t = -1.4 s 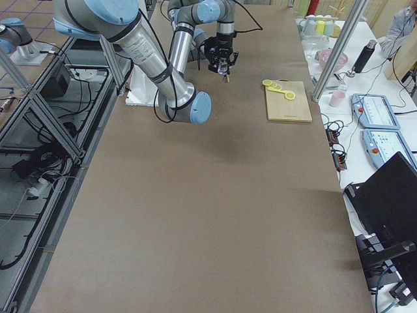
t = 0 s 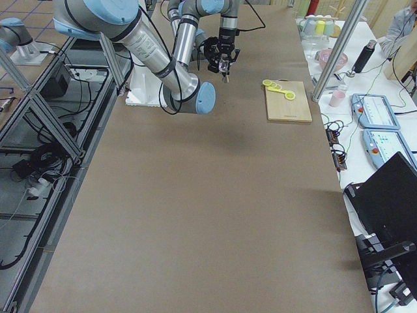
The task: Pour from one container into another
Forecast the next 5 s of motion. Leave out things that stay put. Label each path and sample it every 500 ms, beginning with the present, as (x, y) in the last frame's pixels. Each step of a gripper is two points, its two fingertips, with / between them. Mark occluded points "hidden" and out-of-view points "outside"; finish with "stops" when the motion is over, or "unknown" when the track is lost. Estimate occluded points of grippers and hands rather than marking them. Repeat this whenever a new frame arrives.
small clear glass cup: (223, 66) (224, 65) (225, 64) (226, 63) (226, 61) (227, 57) (226, 53) (232, 61) (239, 70) hidden hidden
steel jigger: (226, 73) (226, 73) (226, 73) (226, 73) (226, 73) (226, 73) (226, 73) hidden hidden hidden (265, 44)
robot's left gripper: (229, 75)/(226, 76) (229, 75)/(226, 76) (229, 75)/(226, 76) (229, 75)/(226, 76) (229, 75)/(226, 76) (229, 75)/(226, 76) (229, 75)/(226, 77) (231, 74)/(228, 76) (244, 67)/(241, 69) (257, 57)/(254, 60) (266, 47)/(264, 50)
robot's right gripper: (219, 70)/(228, 71) (219, 69)/(228, 70) (220, 68)/(229, 70) (221, 68)/(230, 70) (221, 67)/(230, 69) (221, 63)/(230, 64) (221, 58)/(230, 60) (226, 65)/(235, 66) (233, 74)/(243, 75) (245, 85)/(255, 87) (256, 97)/(266, 98)

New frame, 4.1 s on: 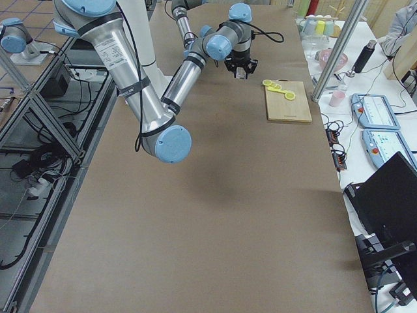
steel jigger: hidden hidden (265, 43) (267, 40) (268, 38) (269, 37) (265, 38) (259, 42) (254, 48) (250, 53) (249, 57)
robot's left gripper: (248, 64)/(246, 66) (260, 54)/(258, 57) (268, 45)/(266, 48) (270, 43)/(269, 45) (273, 38)/(272, 41) (274, 35)/(274, 37) (266, 39)/(266, 42) (261, 42)/(262, 44) (256, 46)/(257, 48) (250, 54)/(251, 56) (249, 58)/(250, 60)
robot's right gripper: (236, 77)/(246, 78) (249, 90)/(259, 91) (258, 99)/(267, 100) (257, 102)/(266, 106) (253, 124)/(262, 128) (248, 136)/(257, 139) (246, 145)/(256, 146) (245, 144)/(254, 146) (243, 142)/(252, 144) stops

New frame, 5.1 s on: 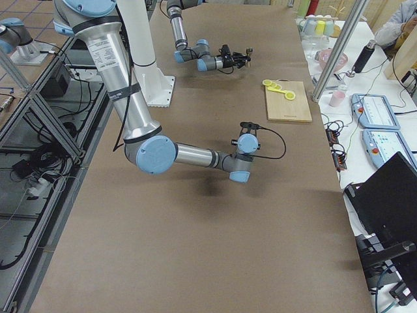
robot's right gripper: (241, 144)/(250, 146) (238, 144)/(253, 146) (238, 140)/(255, 144) (240, 135)/(256, 139) (242, 133)/(258, 138) (250, 134)/(266, 141) (261, 139)/(275, 150) (270, 152)/(282, 166) (277, 165)/(287, 181) (276, 174)/(284, 192) (261, 189)/(266, 208)

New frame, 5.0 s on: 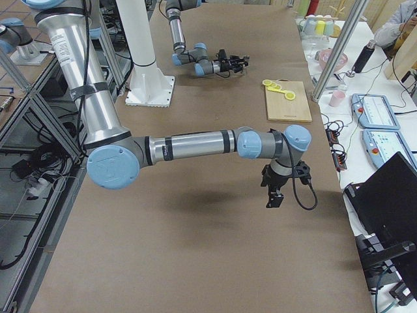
robot's left gripper: (247, 61)/(248, 65) (246, 60)/(248, 65) (244, 58)/(247, 67) (244, 56)/(247, 64) (243, 51)/(247, 59) (244, 44)/(248, 51) (248, 35)/(253, 43) (254, 28)/(258, 37) (265, 22)/(265, 34) (273, 23)/(268, 34) (265, 22)/(262, 31)
robot's right gripper: (262, 188)/(267, 207) (233, 196)/(236, 217) (230, 195)/(233, 216) (228, 195)/(230, 217) (227, 195)/(229, 217) (225, 198)/(226, 220) (218, 202)/(218, 225) (212, 208)/(211, 231) (204, 214)/(202, 237) (205, 213)/(202, 236) (206, 211)/(204, 234)

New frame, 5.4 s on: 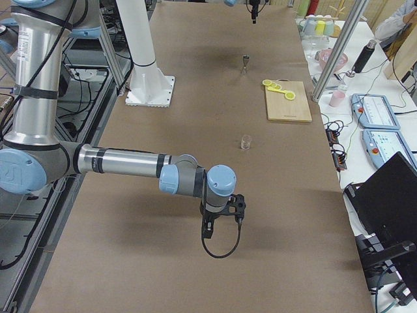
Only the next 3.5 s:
robot's left gripper: (255, 19)/(254, 25) (245, 10)/(246, 14) (241, 2)/(243, 4) outside/(242, 2) outside/(239, 1) outside/(236, 1) stops

